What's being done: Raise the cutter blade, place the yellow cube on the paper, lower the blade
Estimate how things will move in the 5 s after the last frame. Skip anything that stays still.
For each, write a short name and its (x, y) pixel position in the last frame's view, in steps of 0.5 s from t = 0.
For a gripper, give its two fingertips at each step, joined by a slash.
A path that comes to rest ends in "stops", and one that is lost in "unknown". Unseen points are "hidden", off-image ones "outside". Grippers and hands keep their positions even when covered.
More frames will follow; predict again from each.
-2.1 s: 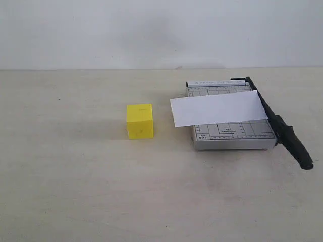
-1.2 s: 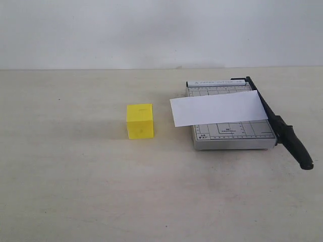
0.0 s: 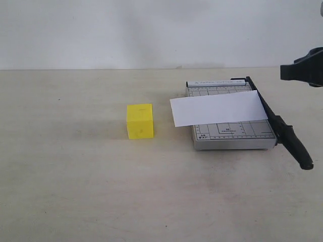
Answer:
black cutter blade arm: (282, 128) (282, 128) (282, 128) (284, 123) (286, 116) (288, 108) (290, 99) (290, 99) (290, 99) (290, 98) (290, 91)
robot's right gripper: (312, 56)/outside (314, 89)/outside (300, 117)/outside (295, 131)/outside (299, 141)/(311, 142) (307, 118)/(320, 118) outside (318, 66)/outside (303, 91)/outside (313, 86)/outside (310, 72)/outside

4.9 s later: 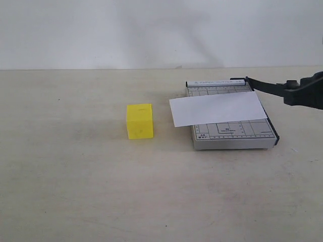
white paper strip: (218, 108) (218, 108) (218, 108) (218, 108) (218, 108) (218, 108) (220, 109) (227, 109) (236, 110) stops
robot's left gripper: outside outside outside outside (139, 90)/(141, 91) (204, 85)/(205, 85) (209, 94)/(210, 95) (217, 108)/(219, 108) (234, 109)/(235, 109) (231, 65)/(233, 66) (147, 53)/(149, 53)
robot's right gripper: (312, 73)/outside outside outside outside outside outside outside outside outside outside outside

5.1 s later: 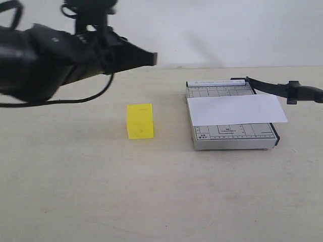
yellow cube: (140, 121) (140, 121) (140, 121) (140, 121) (147, 78) (169, 77) (193, 88) (218, 100) (223, 102) stops
robot's left gripper: (127, 49)/(129, 49) (83, 80)/(127, 78) (113, 102)/(154, 100) (128, 118)/(166, 116) (127, 77)/(153, 86) (206, 60)/(228, 73) (228, 81)/(244, 96) (218, 95)/(231, 111) (218, 87)/(238, 110) (212, 47)/(232, 66) (146, 72)/(147, 72)

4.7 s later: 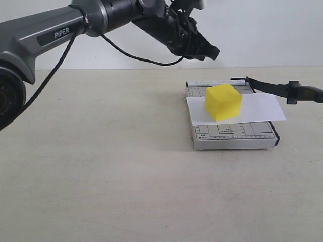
robot's left gripper: (202, 56)/(204, 57) (43, 41)/(46, 41) outside outside outside outside outside outside stops
robot's right gripper: outside outside outside outside outside outside outside (322, 69)/outside (310, 78)/outside (316, 77)/outside (314, 86)/outside

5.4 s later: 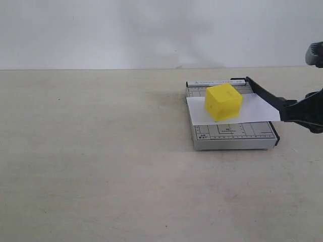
black cutter blade arm: (288, 108) (287, 112) (286, 115) (285, 116) (286, 116) (286, 116) (286, 116) (286, 116) (286, 116) (285, 119) (282, 128)
robot's right gripper: (309, 107)/(321, 106) (306, 115)/(318, 115) (305, 120)/(317, 119) (293, 120)/(306, 120) (288, 117)/(308, 116) (276, 92)/(300, 88) (281, 78)/(306, 73) (305, 93)/outside (310, 125)/outside (310, 136)/(321, 137) (304, 149)/(316, 150)

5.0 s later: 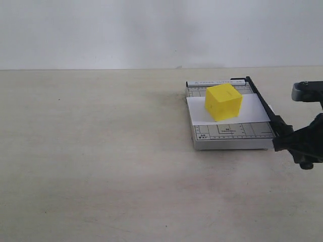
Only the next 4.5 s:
robot's right gripper: (304, 149)/(316, 150) (321, 114)/outside outside outside outside outside stops

